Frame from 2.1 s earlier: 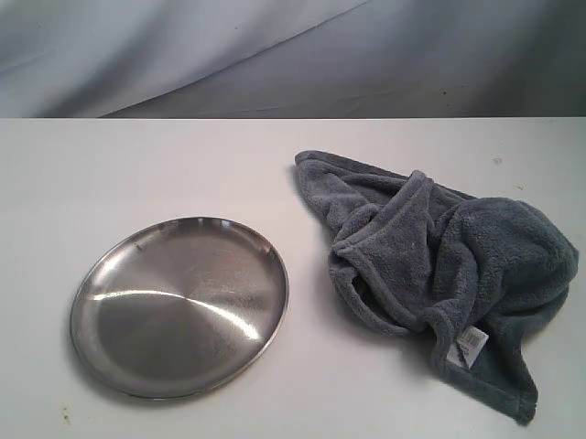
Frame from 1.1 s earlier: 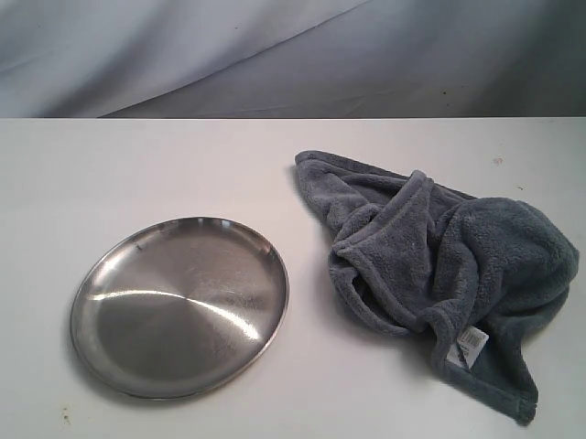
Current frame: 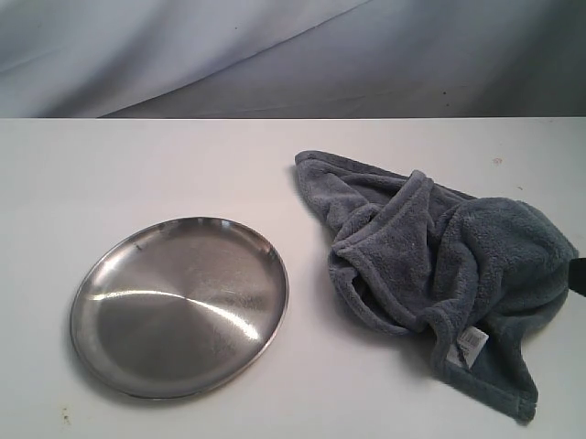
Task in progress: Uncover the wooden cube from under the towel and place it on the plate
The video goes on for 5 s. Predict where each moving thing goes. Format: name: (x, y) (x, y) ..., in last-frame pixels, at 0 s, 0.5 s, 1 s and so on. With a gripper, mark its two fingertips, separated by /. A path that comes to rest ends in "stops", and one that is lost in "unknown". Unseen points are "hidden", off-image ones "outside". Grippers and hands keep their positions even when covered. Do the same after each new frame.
robot's right gripper: (581, 273)/(581, 273) (504, 279)/(504, 279) (458, 219)/(458, 219) (401, 163)/(401, 163) (363, 147)/(363, 147) (273, 179)/(273, 179) (230, 276)/(230, 276) (283, 351)/(283, 351) (444, 335)/(444, 335) (504, 244)/(504, 244) (430, 144)/(430, 144)

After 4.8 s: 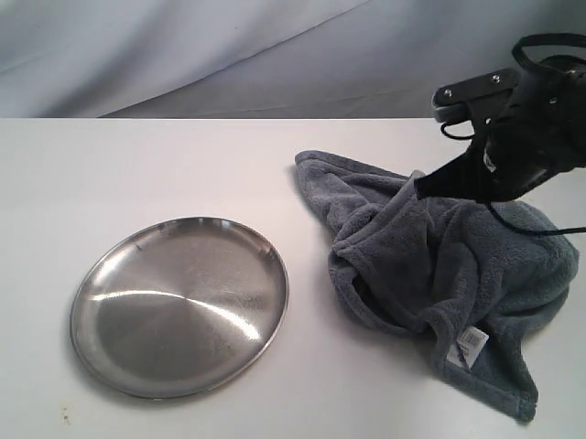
robot's right gripper: (481, 190)/(481, 190) (318, 155)/(318, 155) (278, 218)/(278, 218) (390, 273)/(390, 273) (474, 292)/(474, 292) (471, 295)/(471, 295) (444, 291)/(498, 274) (469, 265)/(540, 249) (458, 251)/(522, 242) (456, 256)/(514, 245) (486, 247)/(490, 246)

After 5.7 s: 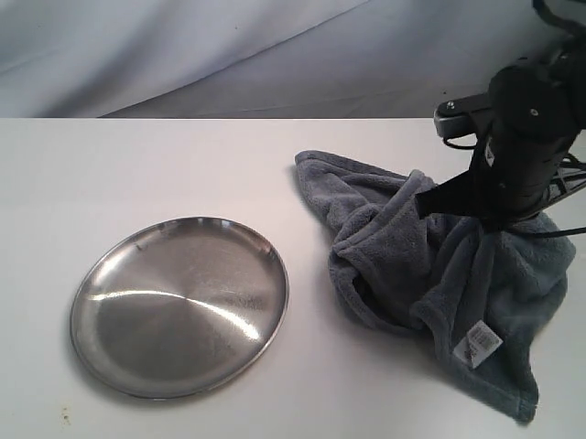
grey towel: (443, 265) (438, 237) (432, 210) (424, 190) (407, 202) (391, 215) (377, 225) (377, 225) stops
robot's right gripper: (487, 226)/(489, 225) (491, 169)/(493, 168) (503, 49)/(505, 49) (454, 42)/(455, 42) (378, 51)/(380, 51) (347, 85)/(348, 85) (339, 129)/(340, 129) (318, 134)/(362, 140) (315, 129)/(373, 139) (353, 131)/(424, 130) (435, 178)/(523, 161)

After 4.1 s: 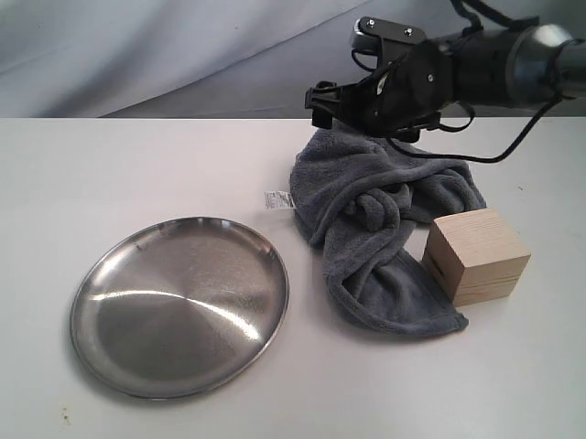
robot's right gripper: (317, 120)/(376, 131) (367, 133)/(441, 127) (439, 208)/(526, 192) (432, 222)/(520, 206) (447, 239)/(530, 221) (420, 240)/(497, 229) (421, 224)/(500, 212) (432, 218)/(513, 204) (430, 240)/(508, 226) (428, 270)/(502, 254) (433, 269)/(498, 256)

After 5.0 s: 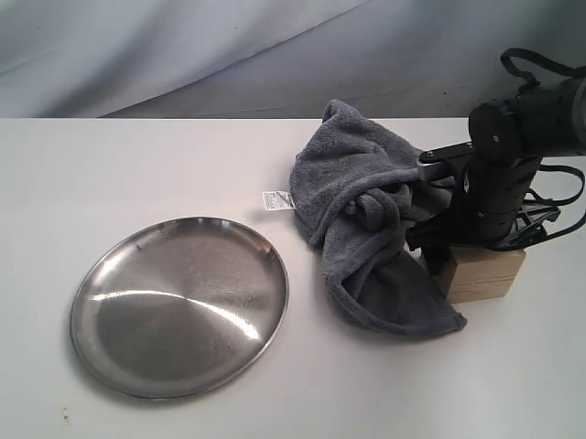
wooden cube: (475, 255) (480, 242) (493, 227) (465, 213) (372, 197) (309, 214) (254, 241) (222, 260) (222, 267) (216, 271) (211, 274)
robot's right gripper: (433, 269)/(498, 256) (435, 270)/(502, 258) (451, 226)/(527, 216) (430, 234)/(504, 219) (325, 206)/(396, 181) (230, 247)/(296, 215) (178, 259)/(242, 228) (183, 279)/(244, 247) (179, 283)/(241, 251) (177, 284)/(240, 253) (170, 284)/(242, 249)

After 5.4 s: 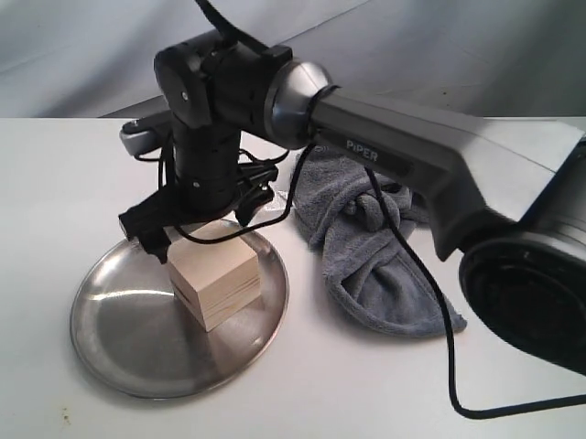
robot's right gripper: (159, 259)/(235, 225) (206, 211)/(206, 211) (316, 235)/(316, 235) (442, 233)/(442, 233) (538, 235)/(538, 235) outside outside outside outside stops

